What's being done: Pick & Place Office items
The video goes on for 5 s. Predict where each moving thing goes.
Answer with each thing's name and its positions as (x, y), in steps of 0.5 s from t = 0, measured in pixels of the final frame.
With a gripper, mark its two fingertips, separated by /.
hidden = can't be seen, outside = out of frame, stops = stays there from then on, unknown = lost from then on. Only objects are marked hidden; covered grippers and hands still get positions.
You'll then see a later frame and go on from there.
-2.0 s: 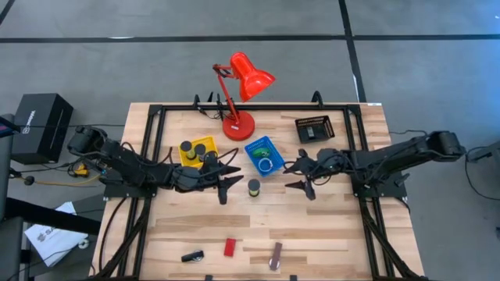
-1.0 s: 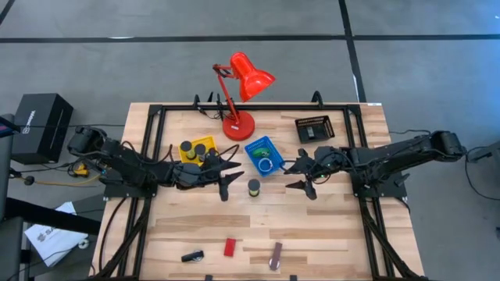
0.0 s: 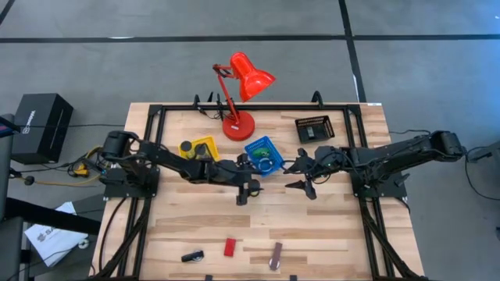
yellow glue stick with dark cap: (254, 188) (254, 188) (254, 188) (254, 188) (253, 183) (243, 167) (221, 147) (210, 141) stops
robot's left gripper: (263, 175)/(263, 189) (259, 176)/(260, 193) (257, 179)/(257, 194) (257, 179)/(257, 192) (257, 179)/(258, 190) (246, 159)/(249, 170) (217, 133)/(224, 142) (204, 132)/(212, 138) stops

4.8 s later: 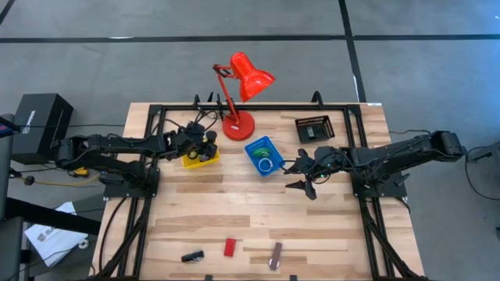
robot's left gripper: (205, 134)/(215, 140) (205, 133)/(215, 139) (207, 132)/(216, 139) (215, 141)/(223, 150) (219, 155)/(224, 166) (219, 158)/(224, 169) (220, 158)/(225, 169) (236, 167)/(238, 180) (251, 185)/(250, 202) (242, 200)/(242, 216) (237, 209)/(236, 225)
robot's right gripper: (285, 186)/(284, 174) (285, 186)/(284, 174) (285, 186)/(284, 174) (285, 186)/(284, 174) (285, 186)/(284, 174) (285, 186)/(284, 174) (285, 186)/(284, 174) (284, 187)/(282, 175) (278, 190)/(277, 178) (280, 202)/(274, 191) (279, 201)/(272, 189)

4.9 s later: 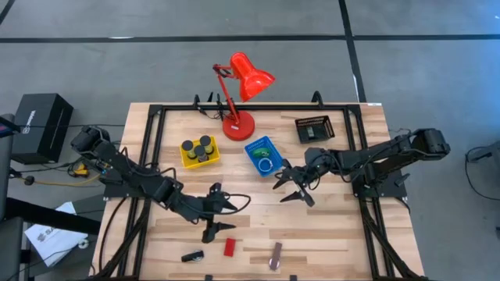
black stapler: (192, 256) (192, 256) (192, 256) (192, 256) (192, 256) hidden hidden (225, 201) (251, 162) (260, 155) (261, 157)
robot's left gripper: (238, 209)/(236, 226) (228, 207)/(230, 222) (220, 226)/(223, 238) (219, 240)/(222, 252) (197, 247)/(200, 261) (187, 248)/(191, 261) (192, 246)/(194, 251) (223, 214)/(224, 217) (257, 151)/(259, 155) (263, 150)/(264, 154) (264, 152)/(267, 160)

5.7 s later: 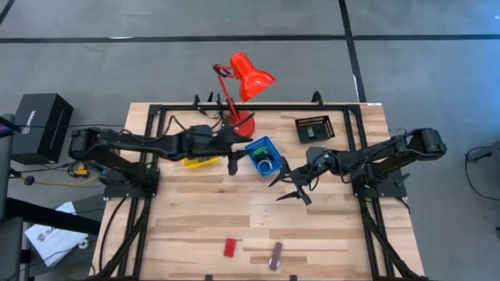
small red box: (230, 247) (230, 247) (230, 247) (230, 247) (230, 247) (230, 247) (230, 247) (230, 247) (230, 247) (234, 249) (240, 251)
robot's left gripper: (253, 140)/(255, 149) (247, 139)/(249, 148) (249, 152)/(250, 160) (247, 187)/(245, 196) (252, 202)/(250, 211) (263, 214)/(261, 225) (243, 231)/(245, 239) (219, 243)/(226, 249) (222, 247)/(232, 252) (227, 251)/(237, 255) (238, 235)/(245, 240)
robot's right gripper: (276, 200)/(269, 187) (276, 201)/(269, 188) (276, 201)/(269, 189) (272, 190)/(266, 176) stops

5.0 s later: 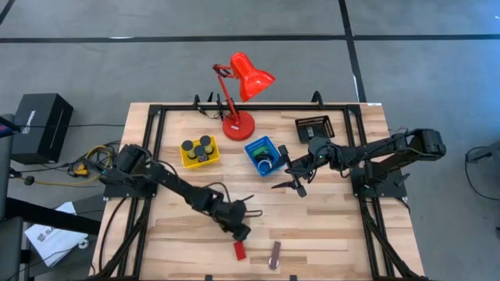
small red box: (240, 251) (240, 251) (240, 251) (242, 252) (242, 250) (242, 249) (250, 233) (257, 196) (248, 172) (248, 176) (248, 179)
robot's left gripper: (237, 235)/(244, 241) (246, 236)/(243, 247) (242, 247)/(233, 256) (245, 247)/(233, 256) (248, 242)/(236, 250) (246, 244)/(237, 250) (251, 234)/(246, 241) (258, 184)/(258, 193) (246, 169)/(247, 176) (247, 175)/(247, 182) (247, 175)/(248, 182)
robot's right gripper: (271, 187)/(265, 174) (271, 187)/(265, 174) (271, 188)/(265, 174) (271, 188)/(265, 175) (271, 188)/(265, 175) (272, 188)/(266, 176) (271, 179)/(268, 166) (280, 165)/(279, 152) (262, 176)/(260, 166) (251, 179)/(249, 170) (250, 182)/(248, 175)

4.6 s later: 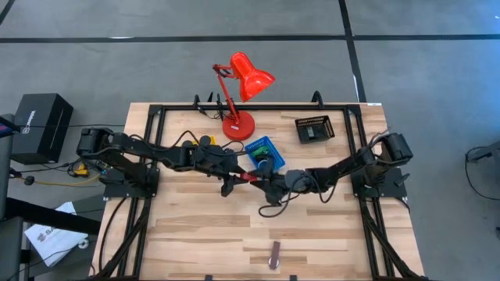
small red box: (248, 176) (248, 181) (248, 185) (249, 187) (249, 187) (250, 188) (257, 180) (280, 157) (310, 133) (320, 127) (318, 128)
robot's right gripper: (250, 182)/(248, 173) (250, 182)/(248, 176) (248, 187)/(247, 184) (247, 190)/(246, 187) (247, 190)/(246, 187) (247, 190)/(246, 187) (250, 189)/(250, 186) (272, 163)/(272, 160) (310, 133)/(312, 130) (320, 128)/(323, 127) (317, 128)/(322, 126)

